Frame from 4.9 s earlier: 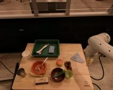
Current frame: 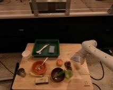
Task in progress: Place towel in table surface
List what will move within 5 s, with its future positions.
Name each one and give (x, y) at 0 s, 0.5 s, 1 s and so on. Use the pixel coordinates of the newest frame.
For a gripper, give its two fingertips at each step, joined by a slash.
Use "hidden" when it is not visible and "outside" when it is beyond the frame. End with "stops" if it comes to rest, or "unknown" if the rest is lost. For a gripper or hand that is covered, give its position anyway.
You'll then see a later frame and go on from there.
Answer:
robot's right gripper: (81, 65)/(76, 55) (81, 65)/(76, 55) (82, 65)/(77, 55) (83, 65)/(77, 56) (84, 65)/(78, 56) (84, 65)/(79, 56) (84, 65)/(79, 56) (83, 65)/(77, 56) (81, 65)/(75, 56) (79, 62)/(77, 59) (78, 60)/(78, 60)

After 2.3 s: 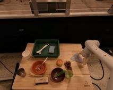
blue-gray folded towel: (77, 58) (77, 58) (77, 58) (77, 58) (77, 58) (77, 59) (78, 58) (78, 56) (78, 53) (78, 53) (78, 54)
robot's right gripper: (84, 65)/(78, 56) (84, 65)/(79, 56) (84, 65)/(78, 56) (82, 65)/(76, 56) (79, 63)/(76, 58) (78, 61)/(77, 60) (79, 60)/(78, 59) (79, 57)/(79, 56) (80, 54)/(79, 54) stops

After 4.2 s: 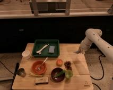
blue-gray folded towel: (79, 52) (78, 53) (78, 55) (77, 56) (77, 58) (76, 60) (76, 61) (75, 63) stops
robot's right gripper: (80, 54)/(80, 53) (80, 54)/(80, 53) (80, 54)/(80, 53) (78, 57)/(77, 56) (77, 59)/(76, 58) (77, 61)/(76, 61) (76, 63)/(76, 62) (76, 64)/(75, 63) (76, 65)/(74, 64) (76, 67)/(73, 63) (77, 68)/(72, 63)

